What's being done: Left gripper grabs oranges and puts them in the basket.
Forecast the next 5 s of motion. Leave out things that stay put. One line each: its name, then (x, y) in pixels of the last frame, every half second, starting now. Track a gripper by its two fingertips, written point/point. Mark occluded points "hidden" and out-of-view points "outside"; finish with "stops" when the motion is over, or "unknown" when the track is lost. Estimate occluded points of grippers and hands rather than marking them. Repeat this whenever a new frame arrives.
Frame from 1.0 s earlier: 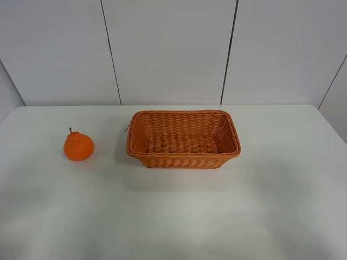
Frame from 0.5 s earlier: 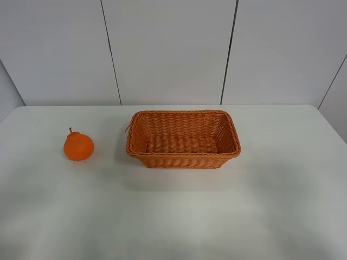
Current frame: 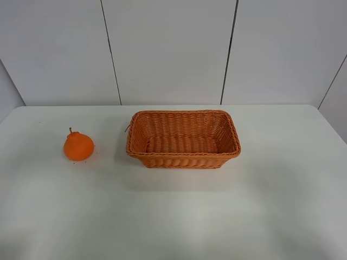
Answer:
orange with stem: (79, 146) (79, 146) (79, 146) (79, 146) (79, 146) (78, 143) (74, 125) (92, 100) (144, 115) (165, 132) (170, 139)
black gripper: outside (1, 107)/(26, 106) (37, 113)/(65, 111) (55, 132)/(81, 130) (63, 140)/(87, 139) (67, 140)/(85, 142) (66, 118)/(77, 122) (82, 92)/(94, 97) (136, 107)/(147, 113) (159, 125)/(170, 131) (160, 130)/(179, 137)

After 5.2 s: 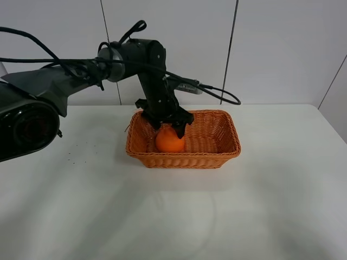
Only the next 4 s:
black gripper: (157, 129)/(181, 138) (133, 102)/(158, 108) (82, 91)/(107, 93) (56, 98)/(82, 98) (35, 100)/(66, 98) (6, 155)/(22, 153) outside outside outside

